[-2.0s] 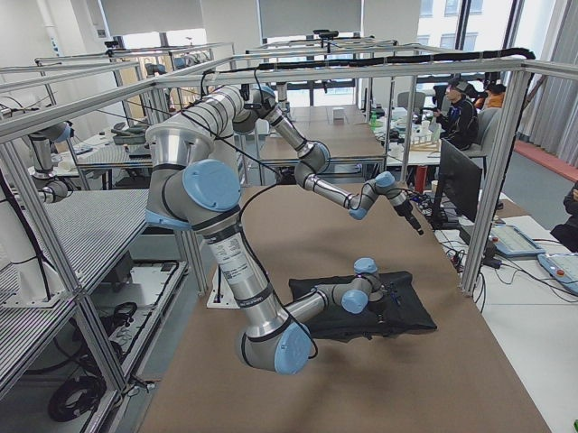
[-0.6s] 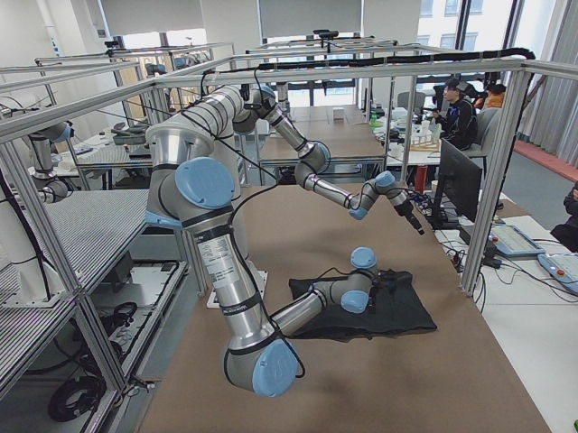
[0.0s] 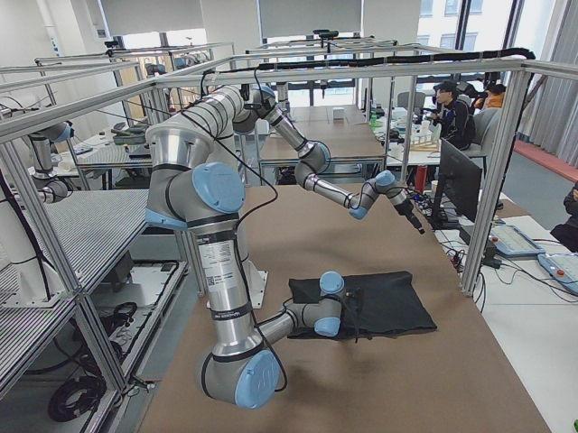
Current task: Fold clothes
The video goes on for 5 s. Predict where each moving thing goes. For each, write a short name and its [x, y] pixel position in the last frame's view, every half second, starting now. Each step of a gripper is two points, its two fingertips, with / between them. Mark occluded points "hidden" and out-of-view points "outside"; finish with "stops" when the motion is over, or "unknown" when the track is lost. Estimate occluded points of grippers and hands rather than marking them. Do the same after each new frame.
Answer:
left gripper: [356, 343]/[357, 338] [343, 348]/[345, 343] [331, 352]/[333, 348] [319, 357]/[321, 352] [310, 358]/[311, 353] [308, 352]/[309, 348] [309, 343]/[310, 339] [310, 334]/[312, 331] [312, 330]/[314, 328] stops
right gripper: [421, 234]/[424, 232] [421, 234]/[424, 232] [421, 234]/[424, 232] [421, 234]/[424, 232] [421, 234]/[424, 232] [419, 234]/[422, 232] [417, 235]/[421, 233] [415, 236]/[419, 234] [388, 243]/[391, 241] [346, 253]/[350, 252] [322, 259]/[326, 258]

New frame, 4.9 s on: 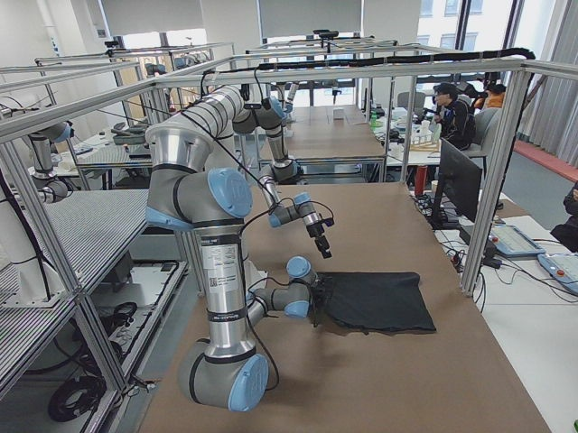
black garment: [369, 301] [370, 301] [371, 301] [372, 301] [372, 301] [372, 301] [371, 300] [351, 305] [346, 308] [351, 310] [355, 312]
left gripper: [315, 327]/[317, 326] [316, 327]/[317, 325] [316, 327]/[318, 325] [316, 327]/[318, 325] [316, 327]/[318, 325] [315, 326]/[317, 324] [312, 325]/[314, 323] [291, 322]/[294, 320] [297, 323]/[300, 321] [319, 325]/[322, 324] [335, 327]/[337, 325]
right gripper: [325, 258]/[330, 257] [313, 261]/[317, 259] [301, 264]/[306, 262] [299, 265]/[303, 263] [296, 266]/[300, 265] [295, 266]/[298, 265] [295, 264]/[298, 263] [293, 252]/[296, 251] [306, 249]/[308, 248] [327, 251]/[330, 250] [342, 254]/[345, 253]

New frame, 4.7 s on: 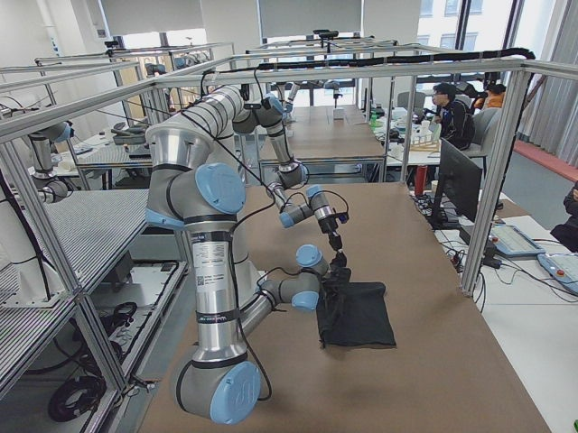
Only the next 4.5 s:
black garment: [353, 311] [357, 312] [360, 313] [362, 313] [362, 314] [361, 314] [362, 314] stops
left gripper: [330, 327]/[332, 325] [339, 327]/[342, 325] [349, 327]/[352, 325] [355, 325]/[357, 322] [356, 320]/[354, 316] [357, 315]/[351, 310] [395, 334]/[384, 324] [443, 359]/[427, 344] [492, 384]/[469, 365] outside
right gripper: [338, 252]/[340, 251] [346, 256]/[349, 255] [354, 259]/[358, 258] [364, 258]/[368, 257] [376, 250]/[382, 249] [388, 242]/[396, 241] [397, 230]/[404, 229] [405, 218]/[411, 216] [412, 205]/[417, 202] [413, 177]/[417, 175]

